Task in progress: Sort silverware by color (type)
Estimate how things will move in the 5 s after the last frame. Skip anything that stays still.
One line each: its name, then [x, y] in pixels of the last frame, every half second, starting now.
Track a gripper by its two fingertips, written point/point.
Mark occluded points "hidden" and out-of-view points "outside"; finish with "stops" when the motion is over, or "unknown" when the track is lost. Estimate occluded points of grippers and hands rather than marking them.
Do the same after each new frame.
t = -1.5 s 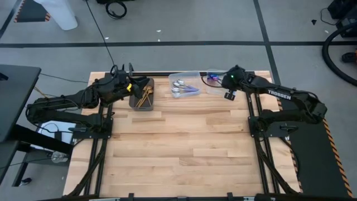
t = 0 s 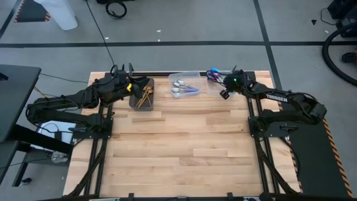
iridescent blue spoon: [223, 78] [222, 80] [222, 82] [222, 84] stops
robot's left gripper: [147, 77]/[149, 79] [147, 77]/[149, 79] [147, 77]/[150, 79] [148, 88]/[149, 89] [142, 94]/[142, 94] [138, 98]/[138, 98] [137, 100]/[137, 100] stops
robot's right gripper: [226, 82]/[227, 82] [225, 86]/[226, 85] [220, 83]/[224, 79] [214, 83]/[216, 80] [221, 81]/[222, 78] [230, 82]/[230, 81] [235, 82]/[235, 81] [235, 84]/[235, 84] [238, 81]/[238, 80] [232, 88]/[232, 88] [232, 88]/[232, 88]

